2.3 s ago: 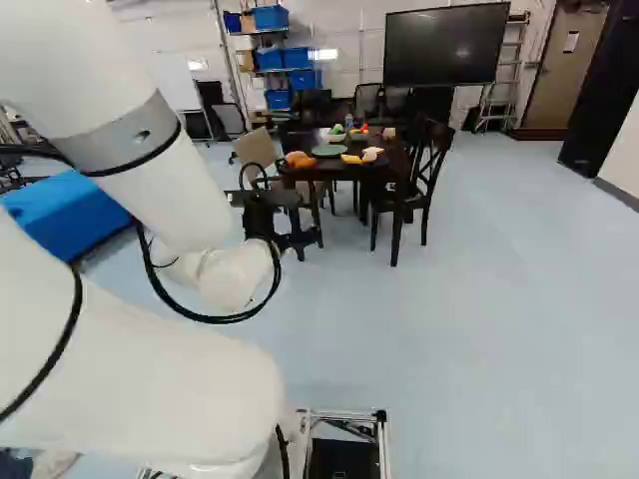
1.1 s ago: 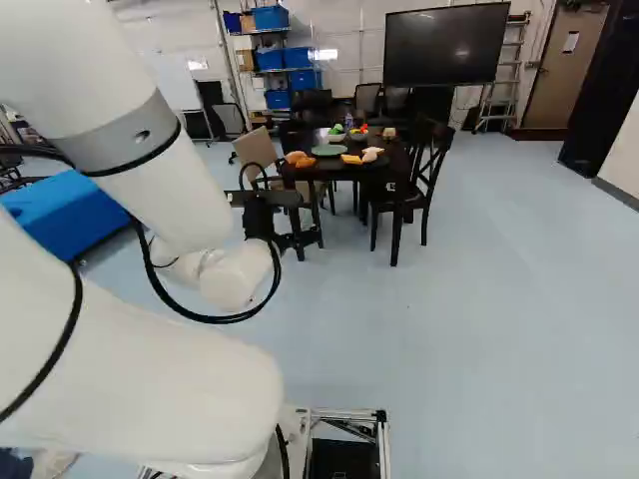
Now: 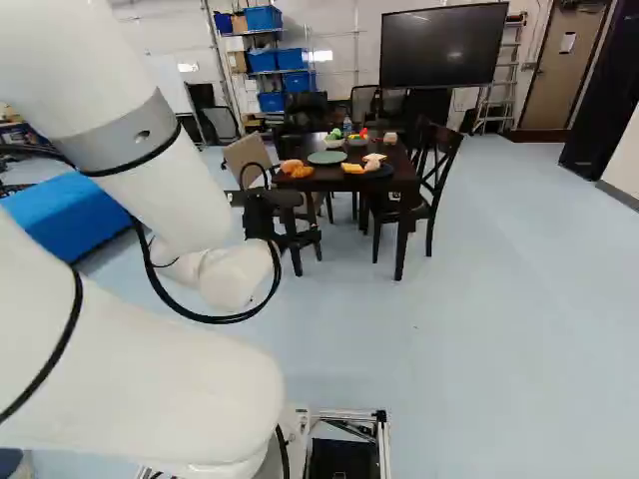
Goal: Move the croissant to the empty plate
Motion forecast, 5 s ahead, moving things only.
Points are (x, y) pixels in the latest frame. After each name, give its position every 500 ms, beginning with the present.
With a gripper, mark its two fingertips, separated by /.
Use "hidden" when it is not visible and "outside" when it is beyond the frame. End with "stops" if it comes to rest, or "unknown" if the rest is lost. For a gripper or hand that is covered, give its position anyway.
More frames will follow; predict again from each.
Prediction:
golden croissant: (302, 172) (297, 183) (290, 196) (279, 214) (279, 226) (279, 238) stops
black gripper with orange fingertips: (250, 232)/(318, 233) (250, 232)/(318, 233) (250, 232)/(318, 233) (250, 232)/(318, 232) (250, 232)/(318, 232) (250, 232)/(318, 232) (251, 226)/(317, 228) (252, 220)/(316, 224) (254, 214)/(316, 218) stops

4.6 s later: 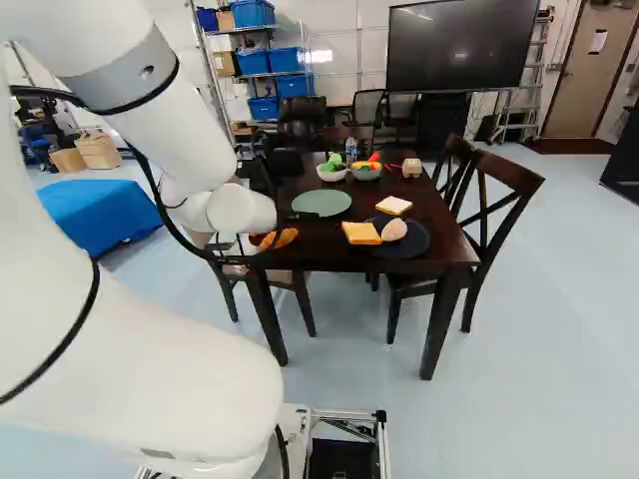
black gripper with orange fingertips: (256, 211)/(316, 216) (257, 213)/(315, 219) (257, 217)/(313, 223) (256, 221)/(311, 227) (256, 224)/(309, 230) (254, 219)/(306, 224) (256, 201)/(308, 208) (257, 203)/(302, 219) (261, 205)/(302, 222) (264, 207)/(300, 225) (261, 207)/(295, 223)

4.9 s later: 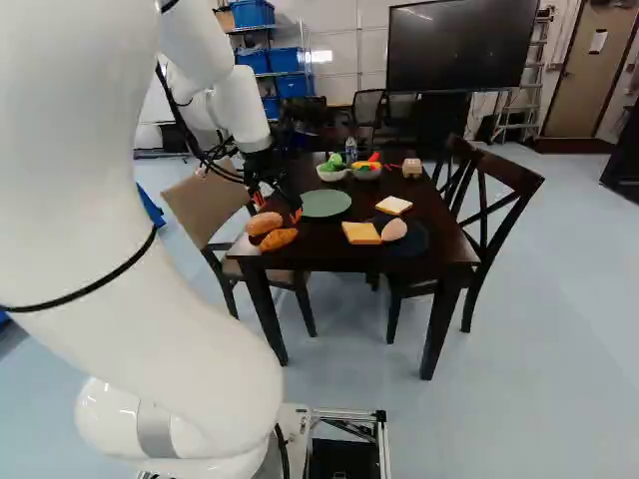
golden croissant: (279, 238) (279, 238) (279, 238) (279, 238) (279, 238) (279, 238) (279, 239) (281, 240) (283, 240) (283, 236) (288, 226)
black gripper with orange fingertips: (261, 206)/(295, 222) (263, 214)/(297, 227) (265, 223)/(298, 235) (267, 229)/(298, 243) (267, 230)/(298, 243) (268, 230)/(296, 243) (272, 233)/(291, 243) (274, 235)/(287, 241) (276, 235)/(285, 240) (276, 230)/(285, 235) (280, 220)/(290, 225)

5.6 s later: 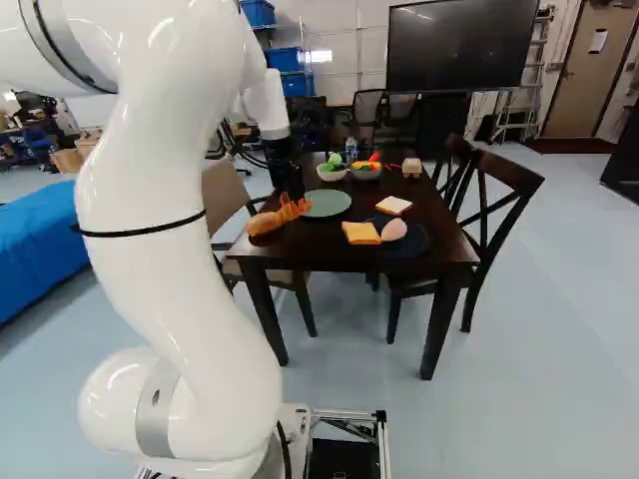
golden croissant: (294, 211) (298, 204) (310, 197) (315, 197) (320, 197) (323, 201) stops
black gripper with orange fingertips: (286, 205)/(297, 210) (291, 198)/(301, 203) (303, 192)/(312, 197) (308, 192)/(317, 197) (313, 193)/(321, 198) (316, 197)/(324, 202) (310, 194)/(332, 205) (306, 188)/(332, 199) (302, 183)/(330, 195) (299, 179)/(327, 191) (296, 175)/(325, 187)

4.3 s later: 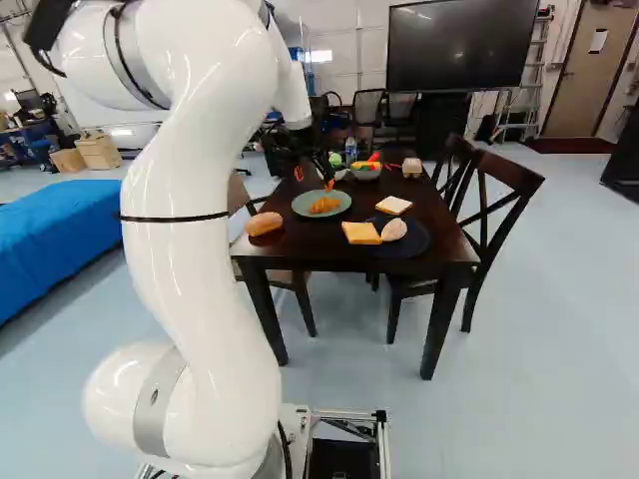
golden croissant: (323, 205) (323, 205) (323, 204) (327, 197) (335, 185) (339, 177) stops
black gripper with orange fingertips: (300, 181)/(327, 193) (297, 176)/(326, 189) (296, 174)/(324, 187) (296, 174)/(324, 187) (296, 174)/(324, 187) (296, 174)/(324, 187) (296, 174)/(324, 187) (295, 174)/(324, 188) (292, 177)/(323, 192) (289, 182)/(323, 197) (283, 189)/(323, 202)

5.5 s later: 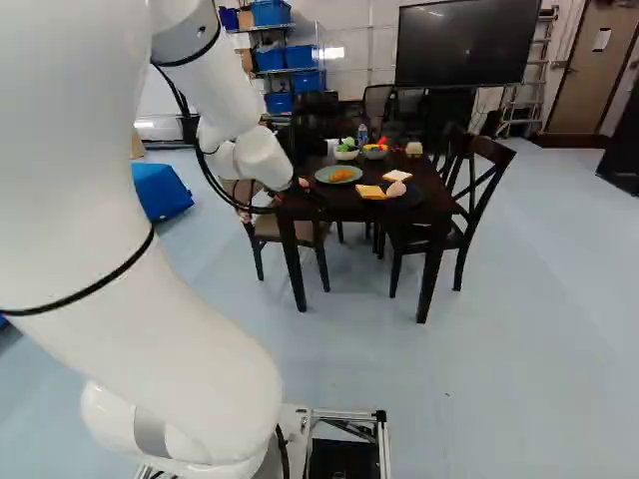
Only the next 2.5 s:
black gripper with orange fingertips: (276, 199)/(323, 210) (267, 210)/(323, 218) (259, 219)/(321, 224) (254, 226)/(319, 228) (250, 230)/(318, 231) (250, 232)/(318, 233)

